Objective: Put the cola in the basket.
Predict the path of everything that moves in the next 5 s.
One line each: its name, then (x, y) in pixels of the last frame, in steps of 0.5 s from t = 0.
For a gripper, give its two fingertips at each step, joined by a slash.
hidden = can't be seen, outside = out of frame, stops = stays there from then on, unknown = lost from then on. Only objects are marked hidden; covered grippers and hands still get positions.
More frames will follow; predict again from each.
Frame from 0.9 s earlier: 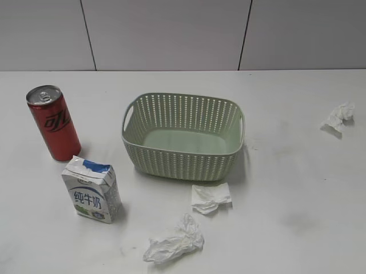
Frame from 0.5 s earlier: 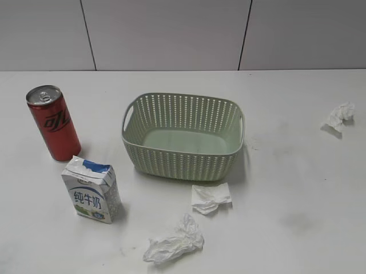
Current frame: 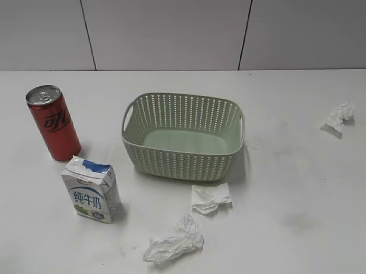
red cola can: (54, 123) (54, 123) (54, 123) (54, 123) (54, 123) (51, 125) (48, 128) (52, 90) (99, 94) (158, 112) (204, 130)
robot's left gripper: outside outside outside/(31, 78) (44, 99)/(77, 105) (57, 111)/(89, 117) (64, 115)/(89, 119) (63, 117)/(88, 121) (61, 79)/(86, 83) (114, 34)/(140, 39) (211, 57)/(239, 71) (225, 126)/(249, 143)

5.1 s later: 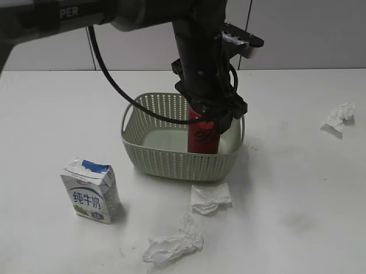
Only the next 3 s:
robot's left gripper: (226, 126)/(250, 143) (226, 119)/(257, 138) (162, 27)/(195, 33) (20, 5)/(50, 1) outside/(10, 25) outside outside

